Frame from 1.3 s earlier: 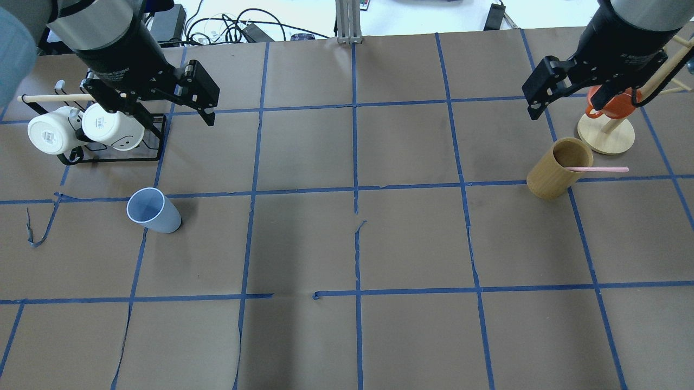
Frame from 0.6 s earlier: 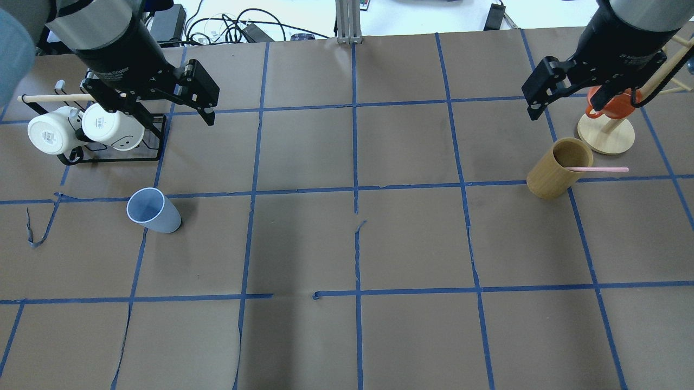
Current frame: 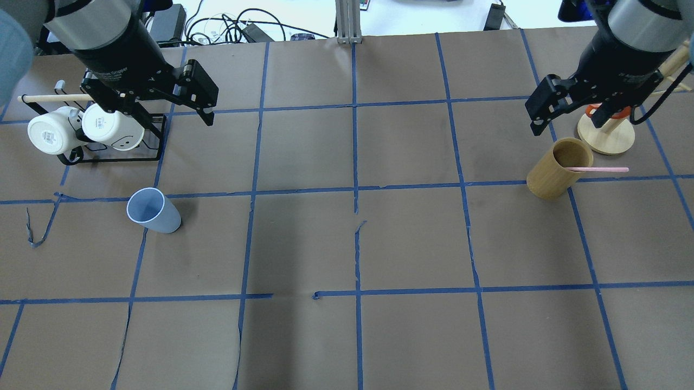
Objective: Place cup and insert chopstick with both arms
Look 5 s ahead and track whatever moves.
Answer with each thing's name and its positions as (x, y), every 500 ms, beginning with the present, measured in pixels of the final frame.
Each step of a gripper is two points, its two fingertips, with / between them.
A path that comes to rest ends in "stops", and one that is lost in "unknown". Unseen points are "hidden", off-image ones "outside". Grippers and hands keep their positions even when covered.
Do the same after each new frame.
light blue cup: (154, 210) (154, 210) (154, 210) (154, 210) (154, 210) (154, 210) (154, 210) (155, 214) (195, 208) (247, 198) (299, 187)
pink chopstick: (588, 169) (588, 169) (588, 169) (588, 169) (588, 169) (588, 169) (587, 168) (588, 162) (579, 147) (568, 130) (557, 113)
robot's left gripper: (153, 125)/(209, 121) (152, 126)/(209, 122) (152, 127)/(209, 123) (152, 133)/(207, 131) (133, 181)/(179, 182) (140, 206)/(181, 208) (147, 210)/(184, 212) (163, 214)/(175, 215) (162, 210)/(164, 210) (208, 184)/(210, 183) (300, 169)/(302, 168)
robot's right gripper: (536, 131)/(593, 124) (570, 152)/(623, 149) (588, 163)/(637, 158) (600, 175)/(644, 169) (597, 175)/(637, 170) (597, 175)/(626, 171) (608, 176)/(616, 175) (614, 169)/(618, 169) (630, 152)/(634, 152) (633, 122)/(638, 122) (604, 105)/(610, 105)

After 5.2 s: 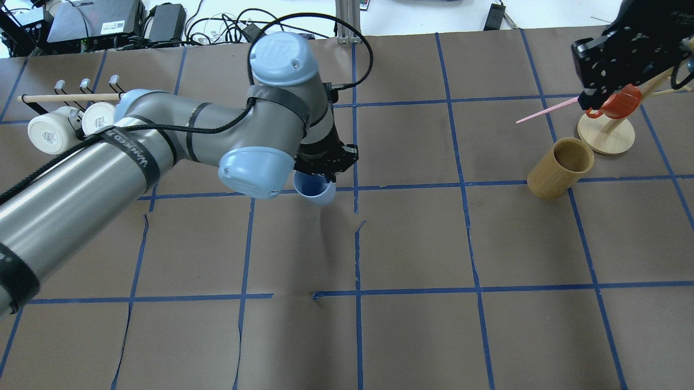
light blue cup: (314, 184) (334, 193) (353, 202) (362, 207) stops
pink chopstick: (554, 107) (534, 117) (514, 126) (478, 145) (418, 163) (379, 178) (369, 192) (365, 192) (370, 200) (378, 210) (378, 210)
robot's left gripper: (327, 176)/(329, 176) (362, 202)/(374, 201) (330, 178)/(369, 177) (245, 133)/(290, 132) (182, 121)/(234, 118) (160, 123)/(216, 120) (157, 119)/(215, 112) stops
robot's right gripper: (585, 106)/(591, 106) (553, 114)/(560, 114) (542, 122)/(548, 122) (502, 140)/(508, 140) (427, 168)/(433, 168) (376, 181)/(381, 181) (374, 197)/(380, 197) (366, 190)/(371, 190) (361, 194)/(379, 193) (352, 180)/(401, 178) (392, 121)/(446, 117)

